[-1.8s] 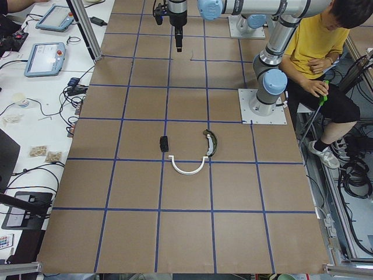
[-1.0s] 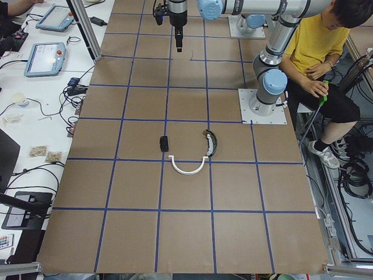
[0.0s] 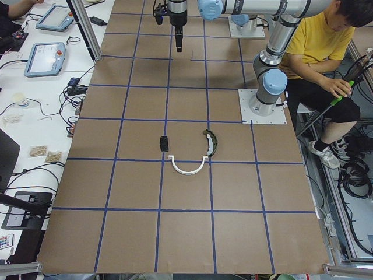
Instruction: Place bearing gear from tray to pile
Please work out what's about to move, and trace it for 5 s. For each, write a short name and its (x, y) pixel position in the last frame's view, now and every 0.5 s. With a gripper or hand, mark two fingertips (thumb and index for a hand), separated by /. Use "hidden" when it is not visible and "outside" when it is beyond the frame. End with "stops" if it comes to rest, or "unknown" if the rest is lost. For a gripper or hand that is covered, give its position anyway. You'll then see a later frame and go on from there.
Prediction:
hand of person in yellow (holding green tool) on the left: (349, 85)/(350, 93) (348, 83)/(348, 92) (348, 81)/(347, 90) (347, 79)/(346, 88) (345, 81)/(343, 90) (343, 83)/(341, 92) (341, 85)/(339, 94) (339, 87)/(338, 95) stops
robot's right gripper: outside outside outside outside outside outside outside outside outside (162, 8)/(162, 6) (170, 39)/(171, 37)

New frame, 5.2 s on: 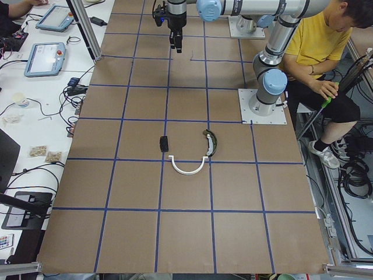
small black bearing gear: (173, 48) (178, 60) (179, 61) (179, 61) (179, 61) (179, 61) (179, 61) (179, 62) (175, 64) (164, 70) (163, 92)
hand of person in yellow (holding green tool) on the left: (337, 86)/(336, 95) (337, 87)/(336, 96) (334, 87)/(334, 95) (331, 85)/(332, 93) (331, 85)/(331, 92) (332, 85)/(332, 91) (333, 85)/(332, 91) (338, 80)/(337, 86) (341, 76)/(341, 83) stops
robot's left gripper: (179, 53)/(179, 41) (179, 54)/(179, 41) (177, 56)/(177, 44) (168, 58)/(169, 47) (172, 57)/(175, 47) (176, 63)/(180, 54) (178, 67)/(182, 58) (178, 66)/(181, 61) (178, 63)/(179, 61) (167, 64)/(169, 61) (156, 94)/(158, 91)
robot's right gripper: (174, 49)/(175, 47) (179, 60)/(181, 57) (169, 41)/(172, 35) outside outside outside outside outside stops

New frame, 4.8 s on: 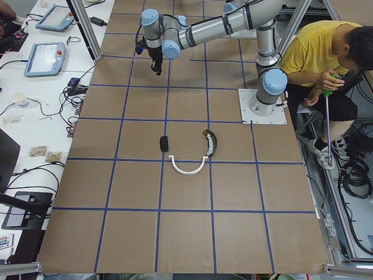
small black bearing gear: (159, 73) (168, 115) (175, 143) (177, 147) (180, 151) (183, 150) stops
small black bearing gear: hidden hidden hidden hidden (155, 13) (167, 37) (171, 50) (175, 61) (175, 64) (176, 66) (177, 68)
hand of person in yellow (holding green tool) on the left: (339, 75)/(343, 83) (338, 74)/(339, 81) (338, 73)/(336, 79) (338, 72)/(336, 78) (337, 70)/(336, 78) (336, 69)/(336, 77) (337, 69)/(336, 76) (337, 69)/(336, 76) (337, 68)/(336, 76) stops
robot's left gripper: (159, 76)/(160, 74) (162, 120)/(164, 116) (178, 147)/(178, 143) (181, 151)/(182, 147) (182, 151)/(182, 147) (184, 150)/(184, 146) (182, 152)/(183, 141) (165, 139)/(169, 124) (155, 110)/(160, 97) (159, 76)/(163, 65) (167, 63)/(171, 53)
robot's right gripper: outside outside outside outside (155, 13)/(156, 11) (167, 40)/(168, 38) (174, 60)/(175, 58) (176, 64)/(178, 60) (164, 38)/(168, 30) (162, 4)/outside outside

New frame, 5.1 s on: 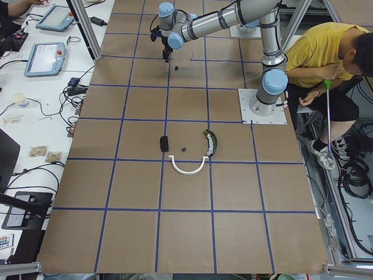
small black bearing gear: (177, 68) (177, 68) (177, 68) (177, 68) (176, 69) (168, 70) (164, 85) (168, 110) (172, 135) (177, 144) (179, 146)
hand of person in yellow (holding green tool) on the left: (338, 66)/(337, 73) (339, 66)/(338, 74) (341, 67)/(339, 75) (342, 68)/(340, 75) (340, 76)/(339, 82) (338, 83)/(336, 90) (337, 86)/(335, 93) (336, 86)/(334, 93) (336, 86)/(334, 93) stops
robot's left gripper: (168, 63)/(171, 53) (172, 68)/(176, 59) (175, 72)/(179, 63) (175, 72)/(178, 66) (176, 71)/(177, 68) (171, 71)/(172, 68) (155, 86)/(156, 83) (158, 119)/(159, 116) (172, 138)/(172, 134) (179, 145)/(179, 141) (181, 147)/(182, 143)

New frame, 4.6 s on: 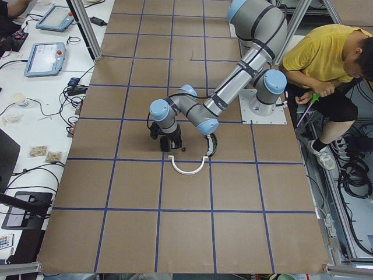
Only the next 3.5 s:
hand of person in yellow (with bracelet) on the right: (300, 97)/(295, 100) (301, 101)/(298, 105) (303, 105)/(301, 111) (304, 108)/(303, 117) (302, 111)/(300, 118) stops
robot's left gripper: (180, 146)/(181, 142) (182, 147)/(182, 143) (182, 146)/(182, 142) (182, 149)/(183, 135) (170, 136)/(172, 121) (158, 96)/(161, 83) (168, 63)/(170, 51) (177, 54)/(178, 42)

